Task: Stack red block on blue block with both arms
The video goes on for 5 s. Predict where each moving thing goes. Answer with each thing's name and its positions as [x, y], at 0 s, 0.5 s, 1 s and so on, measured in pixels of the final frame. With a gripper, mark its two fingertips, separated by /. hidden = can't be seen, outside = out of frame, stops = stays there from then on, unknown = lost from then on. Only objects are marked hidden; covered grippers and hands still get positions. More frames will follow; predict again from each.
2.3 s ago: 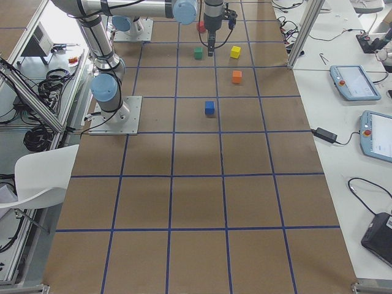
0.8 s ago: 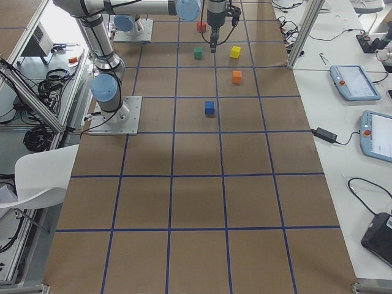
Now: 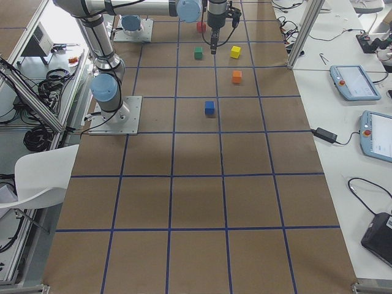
red block: [202, 27] hidden hidden hidden hidden hidden [213, 56] [210, 65] [207, 70] stops
robot's left gripper: [200, 8]/[201, 15] [196, 18]/[197, 25] [196, 22]/[197, 29] [202, 16]/[203, 21] [212, 14]/[212, 19] [212, 32]/[211, 37] [210, 52]/[209, 57] [206, 62]/[204, 67] [207, 57]/[204, 66] [219, 23]/[219, 32] outside
robot's right gripper: [215, 41]/[213, 54] [215, 41]/[213, 54] [215, 41]/[213, 54] [215, 41]/[213, 54] [215, 42]/[213, 54] [215, 42]/[213, 54] [214, 42]/[213, 54] [214, 42]/[213, 54] [215, 42]/[213, 54] [211, 42]/[208, 54] [206, 48]/[199, 58]

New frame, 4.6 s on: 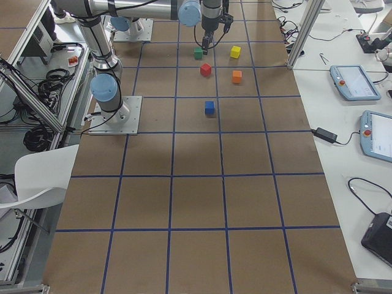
red block: [206, 70] [206, 70] [206, 70] [206, 70] [206, 70] [206, 70] [208, 71] [209, 72] [210, 81] [210, 91] [210, 96]
robot's left gripper: [221, 15]/[221, 24] outside outside outside outside stops
robot's right gripper: [210, 43]/[206, 54] [206, 49]/[199, 59] [205, 53]/[198, 62] [205, 57]/[197, 66] [207, 61]/[199, 69] [208, 65]/[200, 72] [208, 67]/[203, 72] [211, 69]/[207, 74] [212, 80]/[211, 86] [213, 91]/[211, 98] [211, 93]/[210, 101]

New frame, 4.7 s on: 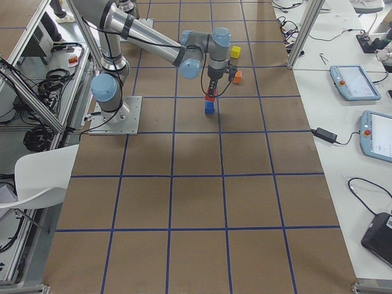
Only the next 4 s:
robot's right gripper: [211, 91]/[209, 98] [212, 96]/[211, 103] [211, 97]/[210, 104] [210, 96]/[209, 104] [210, 97]/[209, 104] [209, 97]/[209, 105] [210, 94]/[210, 106] [219, 82]/[219, 95] [216, 45]/[216, 58]

